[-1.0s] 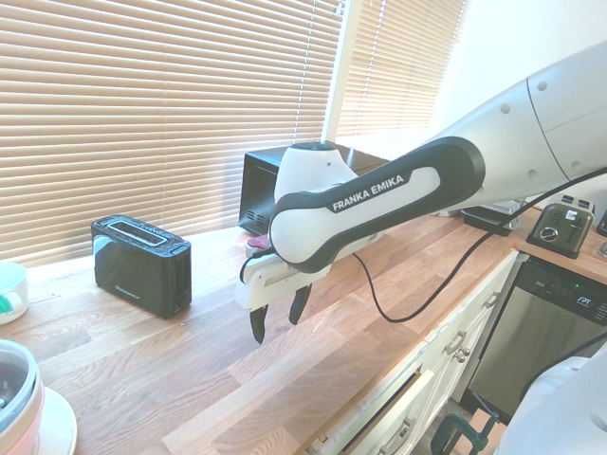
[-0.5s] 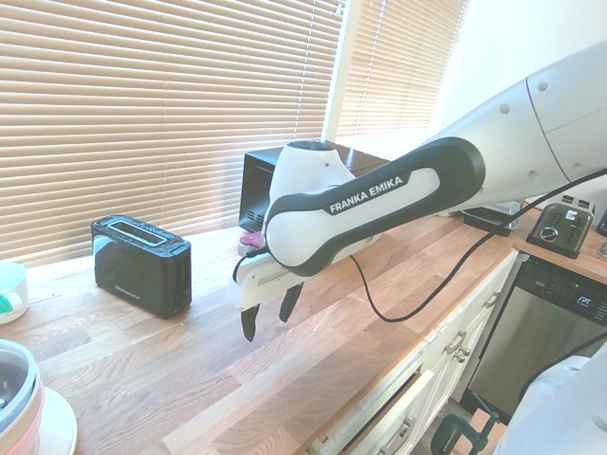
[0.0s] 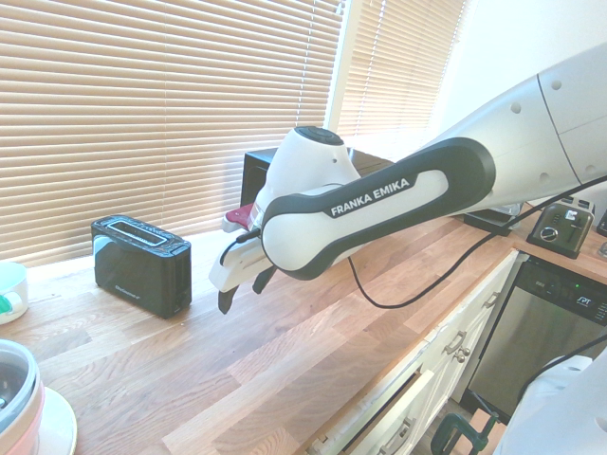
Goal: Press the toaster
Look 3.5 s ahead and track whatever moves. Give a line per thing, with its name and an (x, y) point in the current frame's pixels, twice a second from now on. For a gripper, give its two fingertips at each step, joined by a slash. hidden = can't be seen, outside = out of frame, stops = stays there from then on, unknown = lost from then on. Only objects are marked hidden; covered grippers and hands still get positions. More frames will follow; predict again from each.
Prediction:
robot gripper: (224, 314)/(257, 293) (189, 290)/(226, 268) (167, 268)/(206, 248) (167, 257)/(192, 246) (175, 250)/(185, 246) (178, 249)/(181, 247) (179, 259)/(182, 257) (181, 267)/(184, 265)

